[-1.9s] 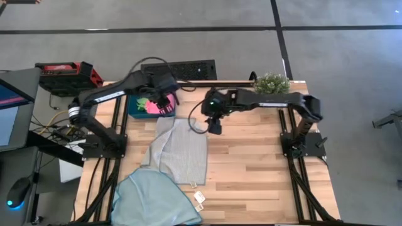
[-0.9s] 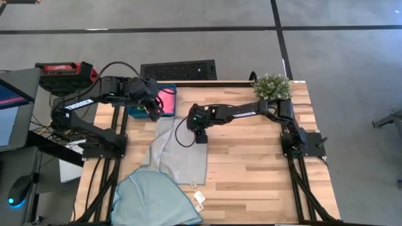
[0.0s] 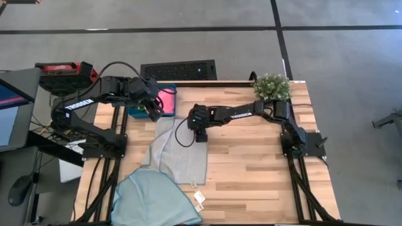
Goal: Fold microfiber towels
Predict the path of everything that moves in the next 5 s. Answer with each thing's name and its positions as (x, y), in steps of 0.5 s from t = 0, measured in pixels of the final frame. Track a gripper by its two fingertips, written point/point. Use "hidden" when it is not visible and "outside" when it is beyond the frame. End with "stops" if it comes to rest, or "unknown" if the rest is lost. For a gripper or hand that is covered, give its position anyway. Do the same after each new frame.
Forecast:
grey microfiber towel: (178, 151) (178, 151) (179, 150) (188, 150) (196, 149) (199, 147) stops
robot's left gripper: (156, 98)/(159, 103) (156, 99)/(160, 104) (156, 99)/(160, 104) (165, 108)/(168, 112) (185, 117)/(186, 122) (193, 110)/(193, 115) (194, 106)/(195, 111) stops
robot's right gripper: (194, 129)/(194, 122) (196, 126)/(196, 123) (202, 123)/(202, 123) (213, 114)/(213, 114) (221, 115)/(221, 115) stops

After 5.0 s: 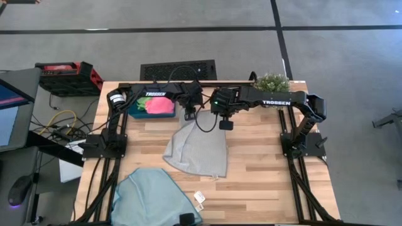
grey microfiber towel: (199, 146) (199, 145) (200, 143) (209, 124) (213, 118) (214, 117) (215, 121) (216, 131) stops
robot's left gripper: (194, 106)/(194, 110) (194, 107)/(194, 111) (191, 108)/(191, 108) (181, 98)/(181, 98) (178, 68)/(178, 68) (180, 75)/(180, 75) (180, 114)/(180, 115) (177, 138)/(177, 138) (177, 134)/(177, 134) (180, 122)/(180, 122) (182, 115)/(182, 116)
robot's right gripper: (221, 113)/(221, 112) (221, 113)/(221, 112) (223, 111)/(223, 111) (237, 97)/(237, 96) (247, 65)/(247, 65) (256, 80)/(256, 80) (257, 114)/(257, 114) (256, 138)/(256, 138) (252, 132)/(252, 132) (252, 120)/(252, 120) (249, 116)/(250, 115)

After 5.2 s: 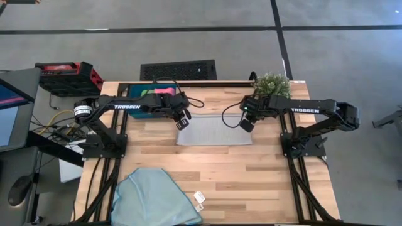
grey microfiber towel: (214, 130) (214, 130) (214, 130) (214, 130) (214, 130) (209, 130) (202, 129) (198, 129) stops
robot's left gripper: (182, 113)/(183, 115) (183, 117)/(185, 121) (185, 123)/(187, 127) (191, 117)/(193, 122) (193, 113)/(195, 117) (194, 114)/(195, 119) (193, 118)/(195, 124) (187, 115)/(189, 120) (179, 109)/(182, 115) (178, 110)/(180, 115) (167, 115)/(171, 119)
robot's right gripper: (248, 116)/(250, 114) (247, 138)/(247, 131) (247, 147)/(246, 140) (249, 144)/(248, 138) (249, 143)/(248, 142) (239, 135)/(239, 135) (216, 125)/(216, 125) (196, 126)/(196, 126) (186, 132)/(186, 132) (187, 135)/(185, 131) (199, 133)/(197, 124)

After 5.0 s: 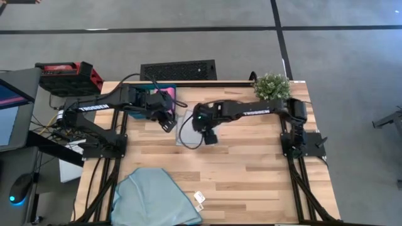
grey microfiber towel: (197, 129) (197, 129) (197, 129) (197, 129) (197, 129) (199, 129) (199, 129) (200, 129) (200, 129) (199, 128) (193, 121)
robot's left gripper: (167, 115)/(171, 119) (173, 129)/(177, 131) (173, 131)/(177, 132) (174, 131)/(178, 132) (180, 133)/(184, 133) (180, 133)/(184, 134) (182, 134)/(186, 135) (182, 134)/(186, 135) (182, 134)/(186, 135) (187, 133)/(187, 133) (182, 118)/(182, 118)
robot's right gripper: (199, 133)/(197, 124) (212, 119)/(212, 110) (215, 115)/(215, 105) stops

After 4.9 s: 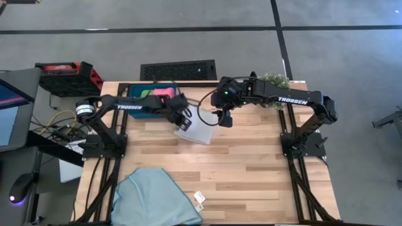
grey microfiber towel: (197, 125) (176, 108) (163, 102) (155, 100) stops
light blue microfiber towel: (153, 200) (153, 200) (153, 200) (153, 200) (153, 200) (153, 200) (153, 200) (153, 200) (153, 200) (159, 187) (167, 171)
robot's left gripper: (184, 122)/(184, 122) (171, 100)/(171, 100) (147, 97)/(147, 97) (138, 93)/(138, 93) (137, 91)/(139, 92) (139, 95)/(145, 97) (143, 122)/(149, 124) (160, 169)/(164, 172) (155, 187)/(159, 191) (156, 183)/(159, 188) (165, 167)/(167, 173)
robot's right gripper: (213, 113)/(213, 104) (213, 113)/(213, 104) (213, 112)/(213, 103) (213, 111)/(214, 102) (213, 111)/(214, 102) (213, 111)/(213, 102) (210, 116)/(209, 106) (214, 118)/(211, 108) (220, 131)/(215, 123) (222, 136)/(217, 129) (222, 136)/(217, 129)

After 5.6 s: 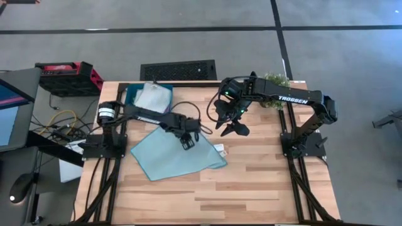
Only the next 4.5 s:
robot's left gripper: (184, 132)/(186, 137) (168, 133)/(172, 137) (148, 136)/(153, 139) (147, 138)/(152, 142) (147, 140)/(152, 145) (147, 142)/(151, 146) (147, 142)/(151, 146) (147, 142)/(151, 146) (147, 142)/(152, 146) (165, 144)/(168, 150)
robot's right gripper: (222, 136)/(217, 129) (215, 132)/(211, 124) (228, 151)/(224, 144) (228, 165)/(228, 158) (222, 162)/(225, 155) (222, 166)/(225, 158) (222, 166)/(225, 158) (225, 166)/(227, 160) (224, 164)/(225, 163) (213, 150)/(213, 150)

